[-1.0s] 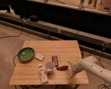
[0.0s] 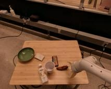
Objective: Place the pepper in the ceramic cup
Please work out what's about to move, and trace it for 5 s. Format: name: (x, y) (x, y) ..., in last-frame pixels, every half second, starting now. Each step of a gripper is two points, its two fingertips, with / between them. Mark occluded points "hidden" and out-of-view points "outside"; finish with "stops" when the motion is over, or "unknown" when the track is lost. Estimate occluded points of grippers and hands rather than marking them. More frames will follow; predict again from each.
dark red pepper: (62, 68) (62, 68) (62, 68) (62, 68) (62, 68) (62, 68) (62, 68) (62, 68) (62, 68) (62, 68) (63, 66)
robot's right gripper: (70, 76)/(68, 63) (70, 76)/(68, 63) (70, 76)/(68, 63) (70, 76)/(68, 63) (69, 74)/(66, 61) (67, 72)/(65, 60) (66, 71)/(64, 61) (65, 71)/(63, 64) (65, 70)/(64, 63) (65, 70)/(64, 65) (66, 67)/(65, 66)

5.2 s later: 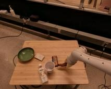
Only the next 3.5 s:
dark red pepper: (63, 65) (64, 60) (59, 58) (54, 59) (51, 59) (48, 62) (48, 63) (49, 65)
robot's right gripper: (66, 65)/(66, 64) (68, 60)/(68, 59) (64, 57)/(64, 57) (59, 58)/(59, 57) (55, 58)/(55, 57) (53, 61)/(52, 59) (54, 65)/(49, 57) (54, 66)/(50, 56)

